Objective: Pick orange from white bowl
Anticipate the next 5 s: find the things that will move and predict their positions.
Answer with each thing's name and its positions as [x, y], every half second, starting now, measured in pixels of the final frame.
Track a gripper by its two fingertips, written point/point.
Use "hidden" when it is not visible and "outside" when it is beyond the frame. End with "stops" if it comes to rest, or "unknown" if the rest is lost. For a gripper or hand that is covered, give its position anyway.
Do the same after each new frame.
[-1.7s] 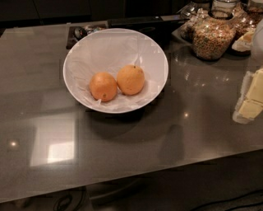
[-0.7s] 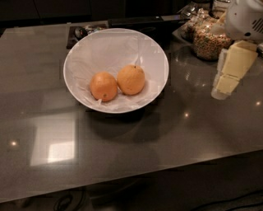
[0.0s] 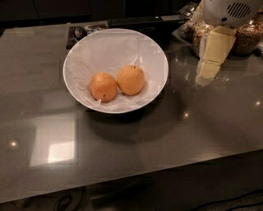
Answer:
robot gripper with yellow fingers: [203, 83]/[194, 21] [187, 77]/[174, 18] [171, 71]/[155, 16] [163, 69]/[148, 24] [157, 69]/[145, 37] [152, 75]/[139, 45] [150, 78]/[138, 50] [150, 80]/[138, 54] [149, 81]/[138, 56] [148, 82]/[137, 57] [146, 82]/[134, 57]

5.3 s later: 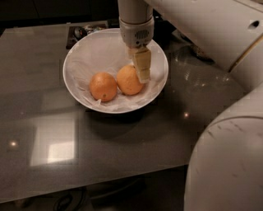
light orange fruit: [131, 80] [131, 80] [131, 80] [131, 80] [131, 80] [131, 80] [131, 80] [131, 80] [131, 78] [130, 75] [128, 75]
robot gripper with yellow fingers: [145, 82]/[132, 56] [144, 83]/[132, 58] [143, 85]/[130, 61] [142, 87]/[130, 63] [142, 89]/[130, 66] [141, 92]/[129, 68] [140, 95]/[129, 70] [140, 93]/[130, 73] [139, 91]/[130, 71] [138, 89]/[129, 69] [137, 91]/[128, 68]

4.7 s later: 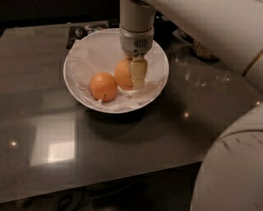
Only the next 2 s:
light orange fruit: [129, 74] [128, 76] [126, 77] [123, 81] [118, 90]
robot gripper with yellow fingers: [138, 88]/[129, 68] [137, 92]/[127, 68] [137, 96]/[125, 69] [136, 103]/[122, 72] [134, 116]/[117, 79]

